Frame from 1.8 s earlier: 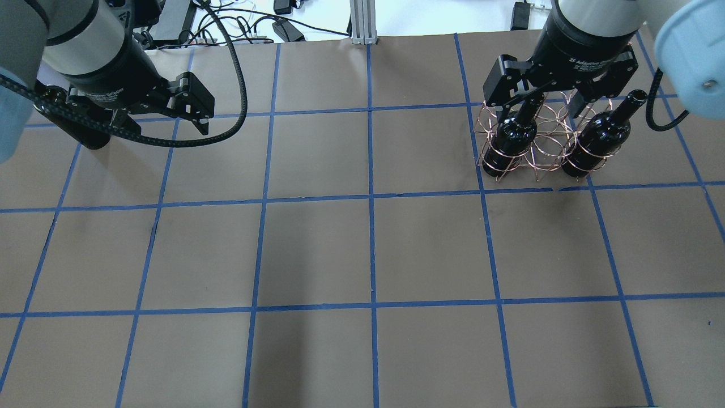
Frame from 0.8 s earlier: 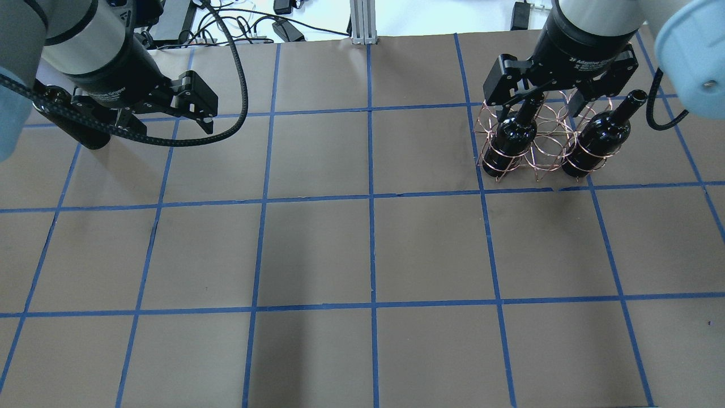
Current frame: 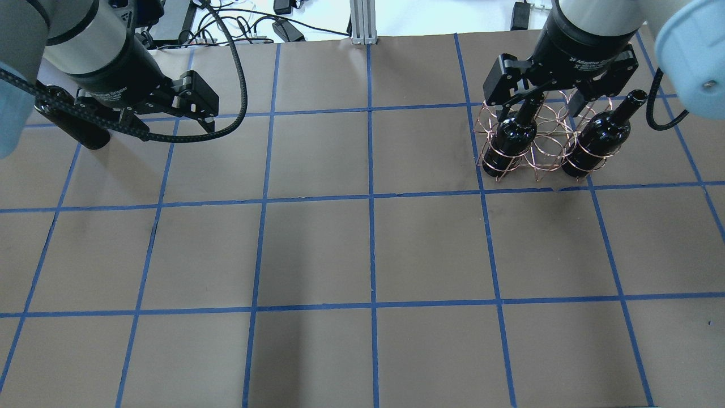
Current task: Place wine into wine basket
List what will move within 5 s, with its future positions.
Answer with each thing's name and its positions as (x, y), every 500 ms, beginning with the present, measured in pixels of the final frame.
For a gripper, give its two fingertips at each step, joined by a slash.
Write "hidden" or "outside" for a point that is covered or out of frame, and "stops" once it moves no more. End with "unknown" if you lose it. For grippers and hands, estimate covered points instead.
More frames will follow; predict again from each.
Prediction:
robot's left gripper: (150, 136)/(210, 129) (149, 135)/(208, 128) (97, 110)/(155, 102) (19, 67)/(72, 57) outside/(22, 55) outside/(22, 62) outside/(33, 67) outside/(39, 70) (6, 74)/(41, 73) (19, 77)/(38, 76) (19, 72)/(34, 73)

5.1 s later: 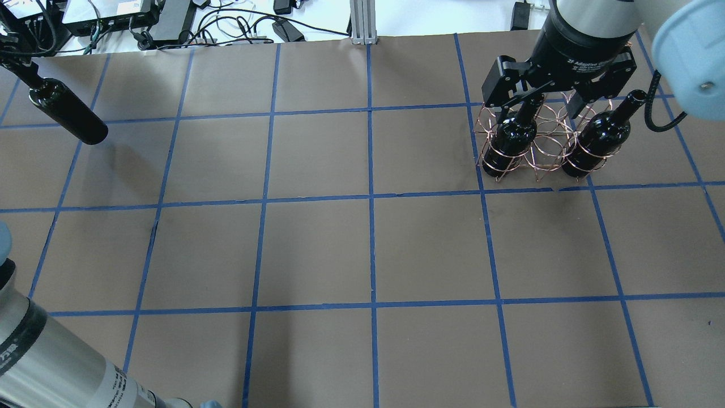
dark wine bottle: (62, 105) (121, 97) (191, 122) (243, 162) (255, 181) (265, 196) stops
robot's left gripper: (19, 68)/(35, 69) (75, 54)/(91, 53) (152, 84)/(170, 79) (214, 132)/(232, 127) (229, 154)/(247, 150) (237, 164)/(254, 161) (239, 167)/(256, 164) (223, 162)/(267, 155) (170, 117)/(227, 107) (84, 97)/(143, 90) (65, 102)/(123, 96)
robot's right gripper: (500, 117)/(567, 114) (500, 117)/(567, 114) (500, 117)/(567, 114) (500, 117)/(568, 114) (500, 117)/(568, 114) (500, 117)/(568, 113) (500, 115)/(567, 112) (500, 117)/(567, 114) (482, 116)/(549, 118) (363, 123)/(424, 130) (260, 154)/(314, 168)

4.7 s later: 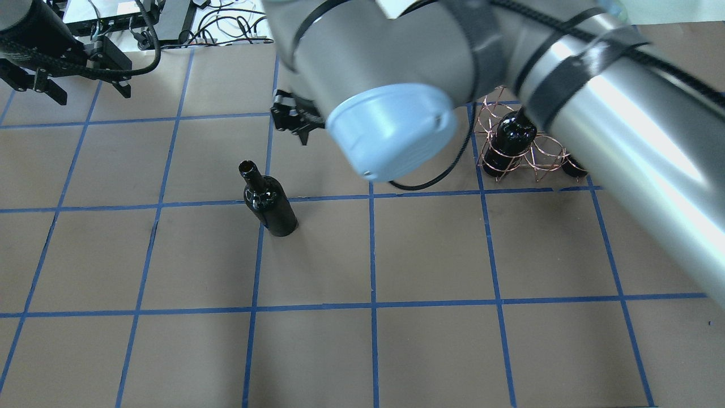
dark wine bottle: (268, 201) (268, 201) (268, 201) (268, 201) (268, 201) (268, 201) (268, 201) (266, 201) (263, 201) (273, 179) (358, 153)
robot's left gripper: (68, 100)/(127, 93) (63, 102)/(121, 96) (65, 105)/(123, 98) (60, 111)/(118, 104) (48, 113)/(108, 105) stops
robot's right gripper: (313, 135)/(371, 145) (243, 162)/(294, 178) (231, 174)/(280, 189) (232, 173)/(279, 187) (242, 172)/(283, 183) (246, 168)/(283, 178) (245, 170)/(277, 179) (246, 173)/(271, 180) (247, 176)/(264, 181) (257, 152)/(274, 157) (340, 114)/(360, 117)

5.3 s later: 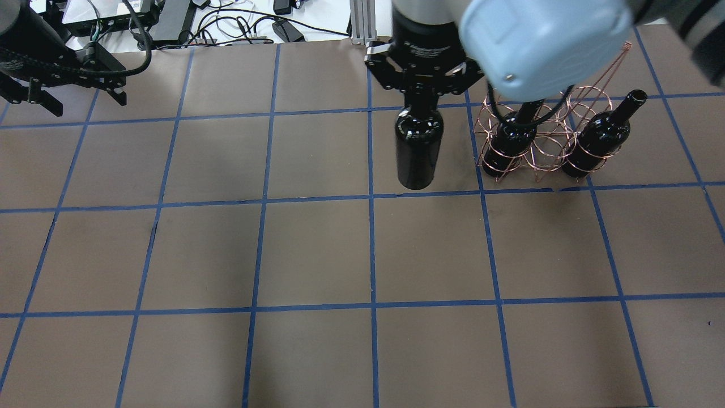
dark wine bottle: (419, 143) (484, 140) (548, 136) (607, 120) (607, 90) (593, 84) (586, 94) (580, 103) (578, 99) (577, 99) (574, 104)
robot's left gripper: (65, 110)/(124, 100) (137, 113)/(196, 102) (156, 129)/(215, 121) (155, 131)/(215, 123) (156, 132)/(215, 124) (157, 138)/(216, 131) (156, 146)/(216, 141) stops
robot's right gripper: (409, 100)/(432, 102) (491, 98)/(518, 100) (551, 93)/(579, 93) (630, 68)/(657, 68) (632, 38)/(657, 37) (618, 37)/(640, 35) (608, 50)/(629, 49) (602, 57)/(622, 56) (599, 54)/(619, 52) (599, 55)/(619, 53) (595, 61)/(615, 59)

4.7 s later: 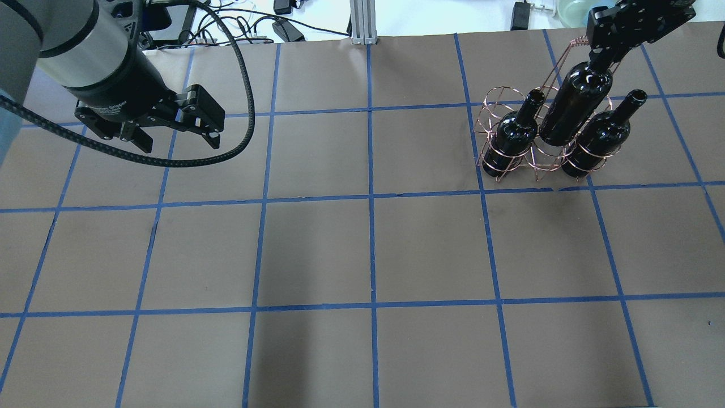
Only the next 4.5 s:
dark wine bottle: (577, 100) (572, 107) (567, 115) (562, 122) (559, 129) stops
robot's left gripper: (154, 147)/(215, 143) (153, 147)/(215, 143) (154, 146)/(215, 145) (158, 148)/(217, 147) (158, 150)/(218, 149) (158, 151)/(217, 149) (157, 152)/(217, 150) (153, 153)/(214, 149) (147, 161)/(208, 156) (145, 163)/(207, 158)
robot's right gripper: (598, 55)/(618, 54) (592, 65)/(612, 63) (586, 73)/(604, 71) (579, 85)/(597, 83) (574, 93)/(592, 92) (570, 85)/(610, 82) (575, 64)/(634, 62) (495, 92)/(561, 94) (484, 103)/(550, 98) (492, 105)/(558, 101)

